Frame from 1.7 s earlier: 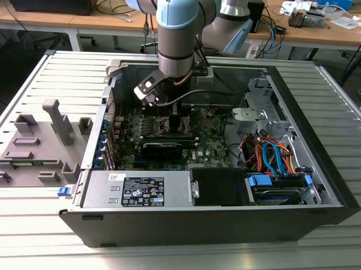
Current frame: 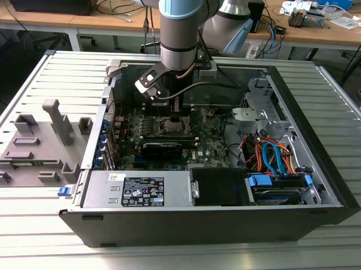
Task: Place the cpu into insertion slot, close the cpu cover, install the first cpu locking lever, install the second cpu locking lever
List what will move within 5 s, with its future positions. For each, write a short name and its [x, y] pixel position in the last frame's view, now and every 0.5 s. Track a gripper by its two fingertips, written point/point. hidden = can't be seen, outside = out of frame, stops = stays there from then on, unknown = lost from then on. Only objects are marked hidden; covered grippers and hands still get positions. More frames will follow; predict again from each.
gripper: [175, 123]/[175, 120] [176, 121]/[176, 121] [176, 118]/[176, 118] [176, 118]/[176, 117] [176, 117]/[176, 117] [177, 117]/[177, 117] [177, 117]/[177, 117] [178, 117]/[178, 117] [179, 116]/[179, 115] [179, 114]/[179, 114] [180, 112]/[180, 112]

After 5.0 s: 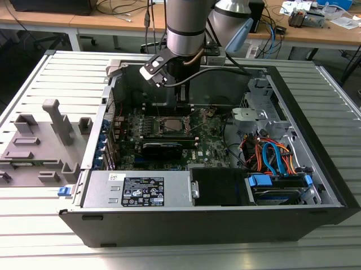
gripper: [180, 112]/[180, 112] [180, 110]/[180, 110] [181, 107]/[181, 107] [181, 105]/[181, 105] [181, 102]/[181, 102] [181, 101]/[181, 100] [182, 99]/[182, 99] [182, 97]/[182, 96] [182, 95]/[182, 95] [182, 92]/[182, 92] [182, 90]/[182, 89]

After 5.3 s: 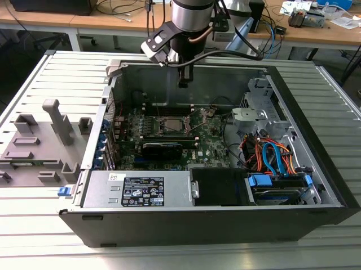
gripper: [182, 88]/[182, 88] [183, 85]/[183, 85] [183, 83]/[183, 83] [183, 81]/[183, 81] [183, 79]/[183, 78] [183, 76]/[183, 76] [183, 73]/[183, 72] [183, 70]/[183, 70] [183, 67]/[183, 66] [183, 64]/[183, 63] [183, 61]/[183, 61]

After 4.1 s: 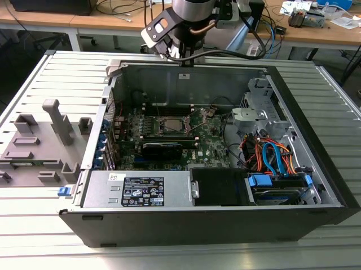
gripper: [183, 66]/[183, 66] [183, 63]/[183, 63] [183, 60]/[183, 60] [183, 58]/[183, 58] [183, 57]/[183, 56] [183, 59]/[183, 58] [183, 66]/[183, 66] [184, 72]/[184, 72] [184, 75]/[184, 75] [184, 77]/[184, 77] [184, 79]/[184, 79]

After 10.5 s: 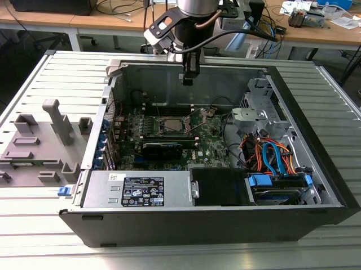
gripper: [187, 85]/[187, 85] [188, 85]/[188, 85] [188, 85]/[188, 85] [189, 85]/[189, 85] [189, 85]/[189, 85] [190, 86]/[190, 85] [190, 86]/[190, 85] [191, 86]/[191, 86] [191, 86]/[191, 86] [192, 86]/[192, 86] [195, 86]/[195, 86]

